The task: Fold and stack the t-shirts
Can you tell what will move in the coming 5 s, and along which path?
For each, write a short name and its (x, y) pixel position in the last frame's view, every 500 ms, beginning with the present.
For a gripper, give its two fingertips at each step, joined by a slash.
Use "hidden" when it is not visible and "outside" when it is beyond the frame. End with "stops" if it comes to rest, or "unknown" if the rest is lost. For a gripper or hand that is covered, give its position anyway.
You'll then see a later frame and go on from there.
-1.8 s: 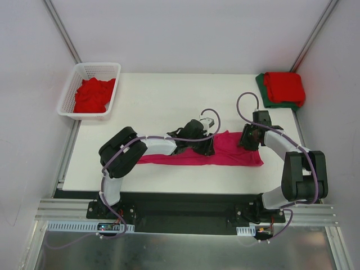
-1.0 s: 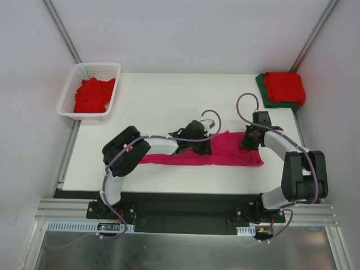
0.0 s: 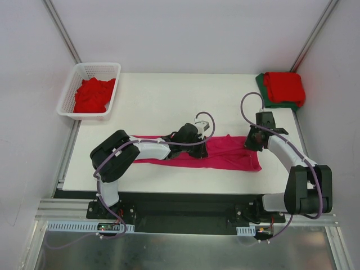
pink t-shirt: (199, 152) (199, 152) (197, 153) (196, 153) (195, 155) (195, 155) (195, 155) (194, 155) (194, 155) (192, 154) (190, 152)
robot's left gripper: (208, 155)/(208, 155) (208, 156)/(208, 156) (207, 158)/(207, 158) (206, 156)/(206, 156) (205, 162)/(205, 162) (202, 163)/(207, 166) (200, 154)/(210, 159) (193, 147)/(193, 147) (172, 149)/(172, 149) (161, 153)/(162, 153) (158, 156)/(158, 156)
robot's right gripper: (246, 147)/(246, 147) (245, 150)/(245, 150) (245, 154)/(245, 154) (243, 162)/(243, 162) (245, 164)/(245, 164) (241, 164)/(250, 167) (241, 157)/(250, 160) (236, 154)/(236, 154) (223, 158)/(223, 158) (219, 157)/(219, 157) (217, 155)/(217, 155)

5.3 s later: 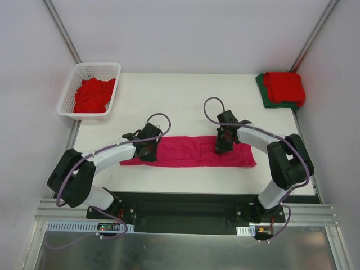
pink t-shirt: (189, 151) (194, 150) (197, 150) (197, 150) (197, 150) (197, 150) (197, 151) (197, 151) (196, 151) (193, 149) (191, 150)
robot's left gripper: (153, 160)/(153, 160) (145, 165)/(145, 165) (157, 141)/(157, 141) (166, 146)/(166, 146) (165, 153)/(165, 153) (162, 155)/(162, 155) (157, 159)/(157, 159) (155, 162)/(155, 162) (153, 166)/(153, 166) (157, 173)/(157, 173) (165, 180)/(165, 180)
robot's right gripper: (217, 152)/(217, 152) (225, 149)/(225, 149) (227, 149)/(227, 149) (226, 149)/(226, 149) (226, 149)/(226, 149) (226, 150)/(226, 150) (228, 149)/(228, 149) (231, 147)/(231, 147) (230, 142)/(230, 142) (226, 132)/(226, 132) (221, 124)/(221, 124)

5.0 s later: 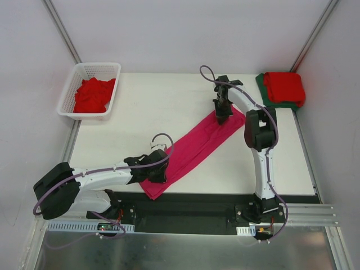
pink t-shirt: (191, 150) (191, 150) (190, 150) (190, 150) (190, 150) (189, 148) (186, 144) (177, 137) (171, 132) stops
robot's left gripper: (165, 180)/(165, 180) (164, 175)/(164, 175) (185, 161)/(186, 161) (222, 132)/(222, 132) (222, 127)/(222, 127) (220, 130)/(220, 130) (209, 119)/(210, 119) (189, 107)/(190, 107) (176, 100)/(176, 100) (183, 88)/(183, 88) (161, 121)/(167, 120)
robot's right gripper: (221, 123)/(221, 123) (223, 114)/(223, 114) (235, 129)/(235, 129) (252, 143)/(252, 143) (254, 150)/(255, 150) (254, 150)/(255, 150) (255, 151)/(255, 151) (255, 152)/(255, 152) (254, 153)/(254, 153) (250, 157)/(251, 157) (228, 158)/(235, 159)

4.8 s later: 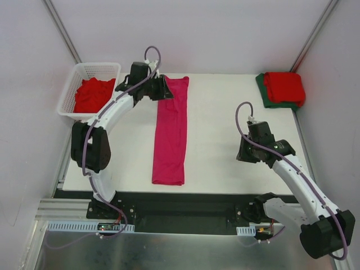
robot's left gripper: (170, 97)/(174, 96) (150, 143)/(158, 141) (145, 163)/(157, 161) (146, 176)/(158, 174) (145, 177)/(157, 175) (147, 176)/(157, 175) (152, 177)/(159, 175) (153, 177)/(159, 176) (154, 177)/(157, 176) (156, 177)/(156, 177) (159, 168)/(160, 168)
robot's right gripper: (238, 158)/(241, 158) (214, 161)/(223, 161) (186, 170)/(199, 168) (178, 175)/(190, 174) (175, 180)/(187, 181) (173, 178)/(185, 180) (177, 179)/(186, 180) (178, 180)/(183, 181) (179, 181)/(180, 182) (179, 182)/(179, 182) (183, 180)/(183, 180)

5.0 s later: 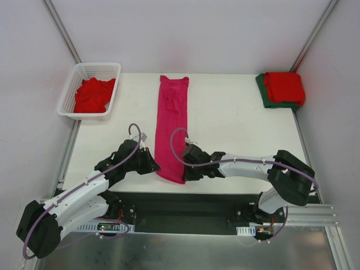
pink t-shirt: (172, 129) (172, 122) (172, 116) (172, 113) (172, 112) stops
robot's left gripper: (160, 167)/(160, 167) (161, 157)/(161, 157) (162, 142)/(162, 142) (162, 127)/(162, 127) (162, 118)/(163, 118) (162, 115)/(163, 115) (161, 113)/(162, 113) (153, 115)/(167, 110) (155, 112)/(158, 112) (178, 125)/(178, 125) (182, 118)/(182, 118)
robot's right gripper: (183, 179)/(184, 179) (189, 162)/(189, 162) (186, 144)/(186, 144) (186, 131)/(186, 131) (186, 122)/(187, 122) (187, 117)/(187, 117) (185, 115)/(186, 115) (185, 115)/(192, 116) (196, 119)/(202, 119) (209, 131)/(209, 131) (215, 136)/(215, 136)

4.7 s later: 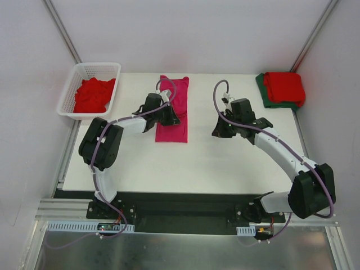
robot's left gripper: (181, 122)/(181, 122) (180, 114)/(180, 114) (176, 98)/(177, 98) (179, 101)/(179, 101) (183, 122)/(184, 122) (183, 115)/(183, 115) (178, 111)/(178, 111) (179, 106)/(179, 106) (170, 105)/(177, 102) (152, 146)/(163, 141) (150, 136)/(160, 132)
robot's right gripper: (213, 134)/(213, 134) (216, 139)/(216, 139) (218, 144)/(218, 144) (219, 147)/(219, 147) (220, 149)/(220, 149) (220, 149)/(220, 149) (220, 150)/(220, 150) (219, 151)/(219, 151) (211, 150)/(219, 151) (196, 144)/(204, 146) (189, 137)/(197, 139)

